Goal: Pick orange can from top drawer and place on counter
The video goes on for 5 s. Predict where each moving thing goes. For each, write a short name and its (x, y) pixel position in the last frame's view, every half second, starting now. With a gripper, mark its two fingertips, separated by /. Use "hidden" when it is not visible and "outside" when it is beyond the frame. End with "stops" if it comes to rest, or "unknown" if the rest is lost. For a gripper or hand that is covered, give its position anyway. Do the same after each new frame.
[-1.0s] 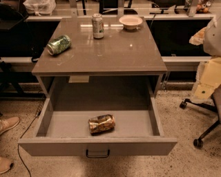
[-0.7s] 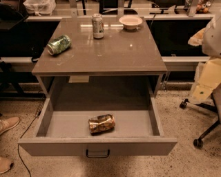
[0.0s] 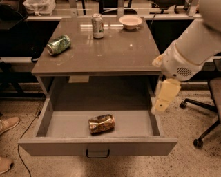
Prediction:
orange can: (102, 124) (102, 125) (102, 124) (102, 125) (102, 125) (102, 125) (102, 125) (101, 122) (104, 119) (114, 110) (123, 102)
robot gripper with yellow fingers: (155, 112)/(153, 64) (134, 124)/(134, 81) (126, 126)/(125, 85) (108, 130)/(111, 92) (102, 130)/(107, 97) (99, 130)/(106, 102) (99, 134)/(106, 109) (99, 130)/(104, 111) (103, 127)/(107, 111) (115, 119)/(118, 102) (123, 112)/(128, 94)

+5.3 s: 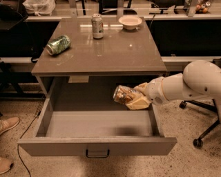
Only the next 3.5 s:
orange can: (128, 97) (133, 72) (134, 46) (129, 40) (124, 34) (120, 39) (117, 45) (123, 50)
robot gripper with yellow fingers: (128, 107)/(134, 88) (133, 83)/(140, 64) (133, 57)/(141, 39) (128, 50)/(136, 34) (123, 43)/(130, 28) (118, 46)/(125, 32) (115, 52)/(122, 38) (113, 59)/(125, 39)

